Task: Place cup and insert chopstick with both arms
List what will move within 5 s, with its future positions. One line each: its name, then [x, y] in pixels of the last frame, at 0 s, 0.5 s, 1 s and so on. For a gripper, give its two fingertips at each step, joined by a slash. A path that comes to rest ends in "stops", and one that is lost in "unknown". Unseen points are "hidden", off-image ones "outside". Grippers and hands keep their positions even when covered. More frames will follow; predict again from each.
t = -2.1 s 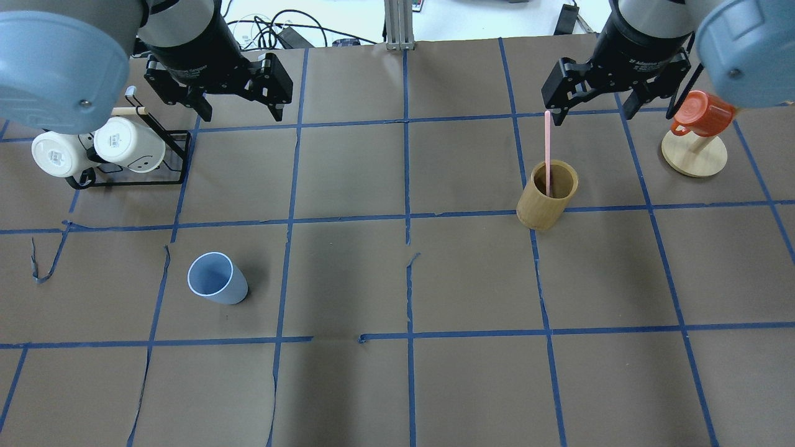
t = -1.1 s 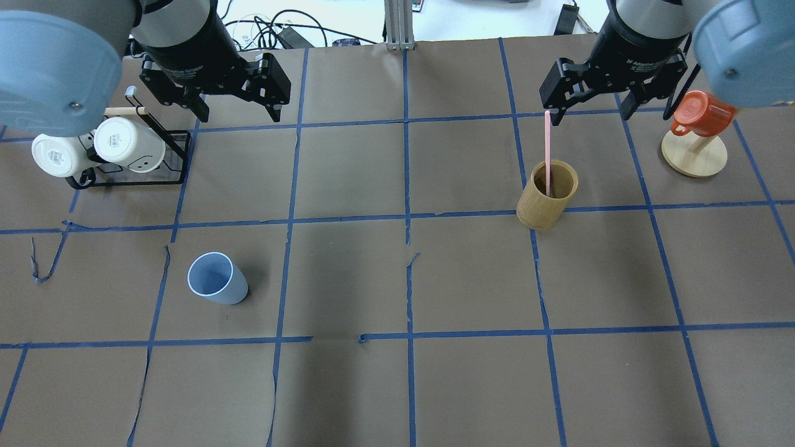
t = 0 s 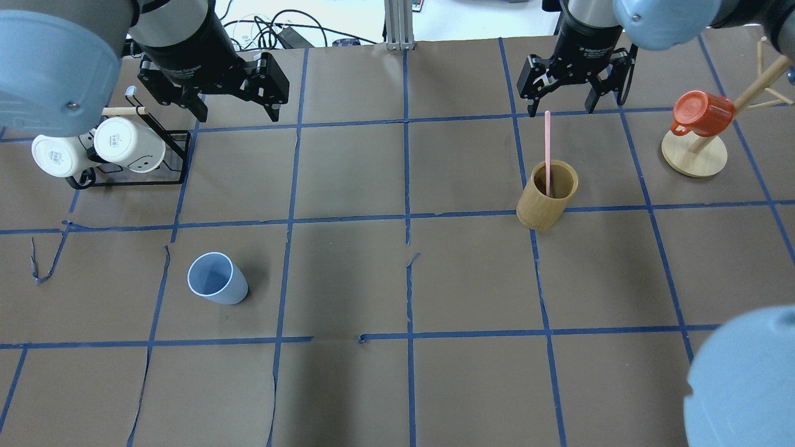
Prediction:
light blue cup: [217, 278] [217, 278] [217, 278] [219, 279] [223, 282] [225, 274] [223, 257] [269, 229] [334, 244] [395, 272] [399, 271]
pink chopstick: [548, 159] [548, 159] [548, 159] [548, 159] [548, 161] [547, 166] [547, 171] [549, 159] [553, 153] [549, 142] [529, 133]
robot's left gripper: [208, 122]/[273, 120] [207, 178]/[266, 176] [211, 244]/[260, 242] [213, 284]/[261, 279] [213, 283]/[260, 276] [230, 285]/[251, 281] [242, 254]/[245, 253] [291, 221]/[294, 220] [386, 244]/[388, 243] [415, 265]/[417, 263] [395, 248]/[425, 232]
robot's right gripper: [529, 119]/[580, 116] [524, 150]/[573, 145] [531, 154]/[571, 149] [532, 150]/[563, 146] [535, 149]/[559, 146] [544, 150]/[551, 149] [547, 148]/[551, 148] [553, 127]/[557, 127] [562, 118]/[566, 117] [556, 109]/[561, 108] [544, 106]/[549, 105]

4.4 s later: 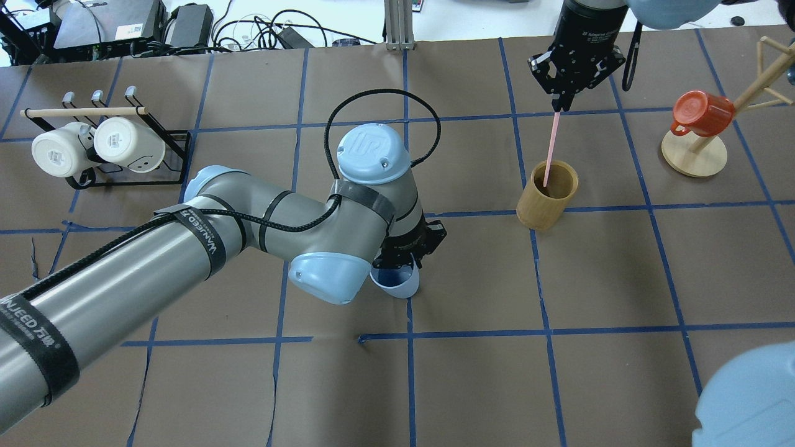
pink chopstick: [551, 143] [532, 134] [512, 126] [487, 133] [445, 191] [426, 213] [407, 233] [405, 245] [410, 253] [412, 241] [412, 240]
robot's left gripper: [414, 264]/[417, 263] [400, 255]/[427, 241] [341, 182]/[388, 155] [249, 139]/[310, 119] [179, 132]/[247, 124] [171, 129]/[238, 124] stops
robot's right gripper: [557, 109]/[562, 108] [545, 108]/[550, 108] [539, 84]/[544, 84] [484, 90]/[490, 90] [448, 157]/[453, 156] [416, 193]/[422, 193] [405, 209]/[410, 209] [406, 223]/[411, 223] [409, 236]/[414, 236] [395, 206]/[427, 205] [449, 147]/[500, 144]

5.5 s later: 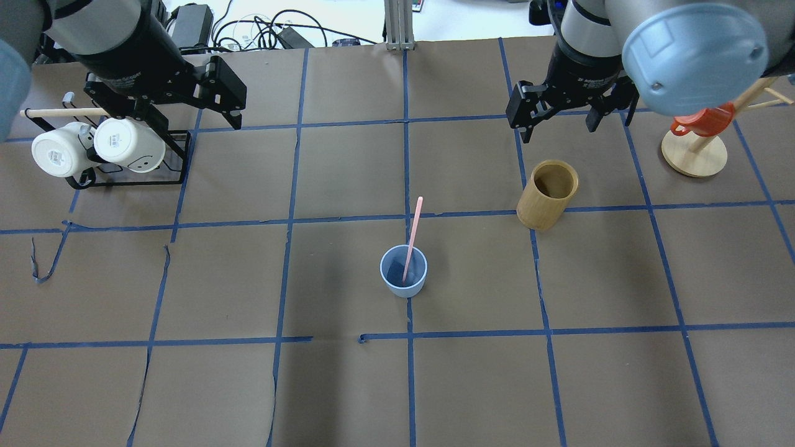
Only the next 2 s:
robot's right gripper: [527, 138]/[585, 128] [534, 123]/[597, 114] [534, 123]/[597, 118] [551, 125]/[618, 117] [552, 128]/[619, 120]

